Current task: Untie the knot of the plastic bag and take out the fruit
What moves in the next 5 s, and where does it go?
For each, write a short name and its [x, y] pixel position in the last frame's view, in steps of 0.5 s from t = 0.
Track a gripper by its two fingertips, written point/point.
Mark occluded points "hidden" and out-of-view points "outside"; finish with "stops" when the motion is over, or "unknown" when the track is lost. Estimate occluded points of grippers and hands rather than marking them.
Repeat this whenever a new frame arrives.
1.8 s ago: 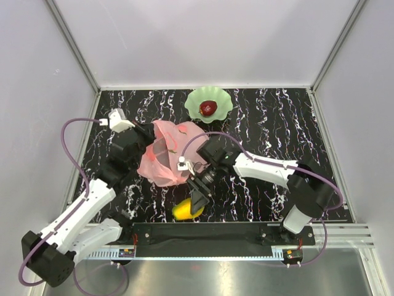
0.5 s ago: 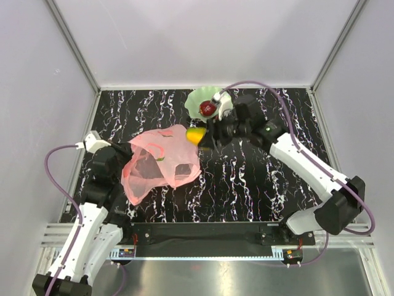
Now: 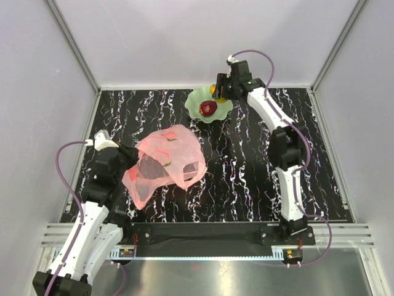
pink plastic bag: [164, 163] [166, 163] [166, 163] [167, 163] [166, 162] [175, 159] [188, 152] [188, 153] [188, 153] [188, 152] [188, 150]
yellow mango: [219, 93] [226, 99] [215, 108] stops
dark red apple: [208, 108] [208, 108] [200, 106] hidden [202, 105] stops
red-orange pear: hidden hidden hidden hidden [162, 151] [166, 153] [175, 149] [175, 149] hidden hidden [173, 148]
robot's left gripper: [136, 148]/[136, 148] [138, 149]/[139, 148] [140, 150]/[141, 149] [144, 150]/[144, 149] [142, 140]/[142, 140] [140, 146]/[145, 144] [140, 141]/[159, 138] [176, 121]/[197, 133] [199, 127]/[211, 147] [197, 129]/[198, 131] [178, 119]/[178, 119]
robot's right gripper: [214, 97]/[226, 97] [219, 100]/[234, 102] [217, 98]/[234, 99] [175, 146]/[175, 146] [166, 177]/[168, 174] [185, 162]/[198, 155] [190, 143]/[208, 136] [241, 132]/[265, 135] [246, 145]/[270, 147] [249, 146]/[272, 149] [229, 152]/[251, 149]

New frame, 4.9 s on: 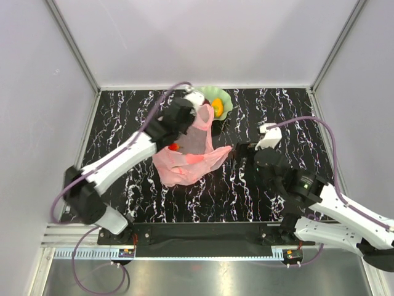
pink plastic bag: [189, 149] [184, 158] [180, 157] [177, 162] [177, 169] [179, 172] [179, 164] [177, 160] [180, 164] [192, 157] [202, 130]
orange peach: hidden [166, 146] [164, 144] [165, 145] [168, 148] hidden hidden hidden hidden hidden [206, 123]
red-orange pear: [172, 147] [175, 158] [174, 153] [173, 155] [173, 161] [173, 169] [175, 162] hidden [168, 165] hidden [217, 130]
robot's left gripper: [182, 119]/[182, 119] [160, 124]/[160, 124] [149, 129]/[149, 129] [149, 132]/[149, 132] [148, 143]/[148, 143] [153, 153]/[153, 153] [151, 157]/[151, 157] [153, 167]/[153, 167] [150, 158]/[150, 158] [176, 118]/[176, 118] [166, 126]/[166, 126]
robot's right gripper: [231, 152]/[254, 150] [200, 142]/[219, 134] [180, 151]/[182, 150] [175, 186]/[175, 186] [176, 207]/[176, 207] [171, 183]/[184, 173] [168, 159]/[181, 150] [167, 166]/[172, 163] [197, 175]/[197, 175] [225, 121]/[225, 121] [254, 96]/[254, 96]

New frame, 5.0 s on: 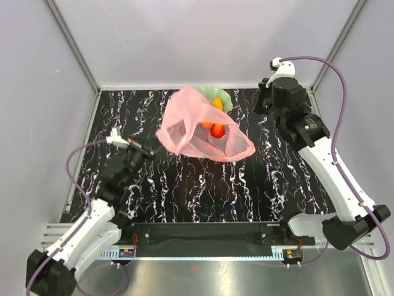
pink plastic bag: [203, 128] [194, 143] [191, 148] [189, 149] [183, 157] [180, 157] [177, 154] [181, 145] [182, 141] [180, 148] [178, 155]
orange peach: [206, 123] [200, 138] [198, 141] hidden hidden hidden hidden [188, 151] [194, 144] [210, 111] [218, 90]
red-orange pear: [217, 130] [213, 133] hidden hidden [205, 135] [200, 134] hidden hidden hidden hidden [194, 142]
robot's left gripper: [166, 134]/[166, 134] [164, 164]/[164, 164] [169, 173]/[169, 173] [171, 171]/[171, 171] [174, 195]/[174, 195] [176, 196]/[176, 196] [177, 195]/[177, 195] [169, 181]/[169, 181] [162, 166]/[162, 166] [160, 182]/[160, 182] [153, 187]/[153, 187]
robot's right gripper: [253, 97]/[253, 97] [209, 147]/[209, 147] [195, 154]/[195, 154] [191, 153]/[194, 152] [189, 156]/[207, 150] [181, 149]/[199, 144] [181, 144]/[193, 142] [178, 151]/[190, 147] [183, 160]/[193, 152] [206, 102]/[220, 97] [209, 89]/[221, 89]

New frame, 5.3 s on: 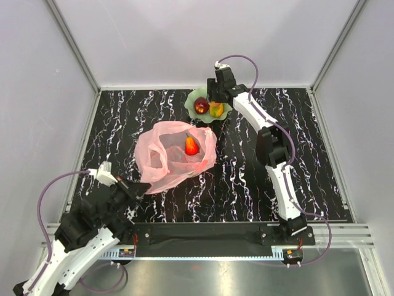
pink plastic bag: [175, 155] [179, 152] [181, 151] [183, 154] [181, 153] [176, 152] [170, 152] [169, 154] [171, 155] [189, 154] [193, 151]
orange peach: [214, 99] [218, 109] [219, 112] hidden [219, 112] stops
red-orange pear: [191, 146] [194, 142] [195, 140] [197, 139] hidden hidden hidden hidden [187, 146] [189, 153] [194, 167]
robot's left gripper: [149, 184]/[149, 184] [160, 184]/[160, 184] [167, 185]/[167, 185] [173, 188]/[173, 188] [173, 186]/[173, 186] [174, 187]/[174, 187] [180, 190]/[180, 190] [184, 193]/[184, 193] [180, 194]/[180, 194] [168, 182]/[168, 182] [161, 177]/[161, 177]
robot's right gripper: [208, 99]/[220, 98] [213, 89]/[231, 89] [204, 98]/[223, 92] [191, 131]/[195, 129] [197, 152]/[197, 152] [184, 146]/[202, 141] [169, 138]/[187, 134] [162, 137]/[179, 133] [173, 139]/[185, 137] [174, 152]/[184, 147] [178, 171]/[185, 165]

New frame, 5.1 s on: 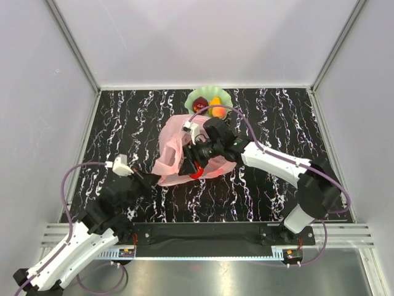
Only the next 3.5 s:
pink plastic bag: [193, 150] [182, 153] [157, 158] [130, 158] [134, 150] [137, 147] [141, 148] [146, 151]
red-orange pear: [195, 170] [196, 149] [203, 107] [212, 93] [211, 96] stops
robot's left gripper: [159, 175]/[159, 175] [149, 177]/[149, 177] [126, 180]/[126, 180] [95, 177]/[95, 177] [107, 174]/[107, 174] [116, 171]/[116, 171] [133, 166]/[138, 164] [145, 159]/[154, 159]
robot's right gripper: [179, 173]/[186, 167] [189, 183]/[183, 174] [195, 86]/[205, 83] [204, 91]/[216, 92] [203, 85]/[219, 86] [203, 88]/[220, 88] [230, 86]/[249, 84] [259, 143]/[274, 137]

